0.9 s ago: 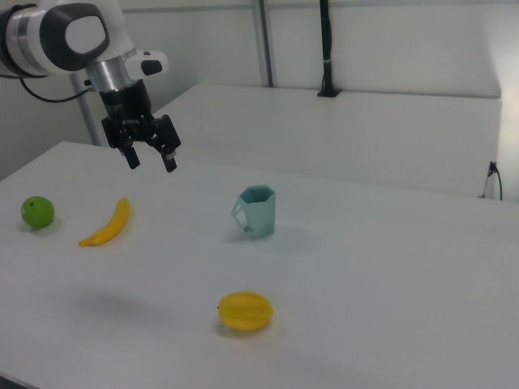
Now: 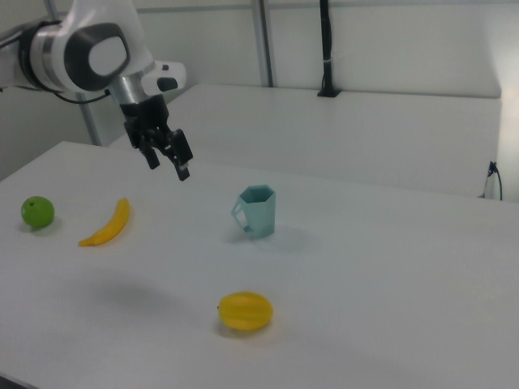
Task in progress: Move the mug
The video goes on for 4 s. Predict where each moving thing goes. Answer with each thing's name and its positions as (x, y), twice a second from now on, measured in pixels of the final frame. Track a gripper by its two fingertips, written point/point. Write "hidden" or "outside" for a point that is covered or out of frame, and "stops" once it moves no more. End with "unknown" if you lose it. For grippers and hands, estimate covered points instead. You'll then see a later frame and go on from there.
teal hexagonal mug: (256, 211) (258, 211) (260, 211) (262, 211) (232, 218) (201, 225) (174, 231) stops
gripper: (186, 179)/(159, 169) (218, 215)/(202, 197) (241, 235)/(231, 217) (248, 226)/(245, 222) (236, 229)/(231, 225) (173, 241)/(168, 239) (166, 252)/(157, 248) (155, 223)/(134, 217) (147, 178)/(118, 175)

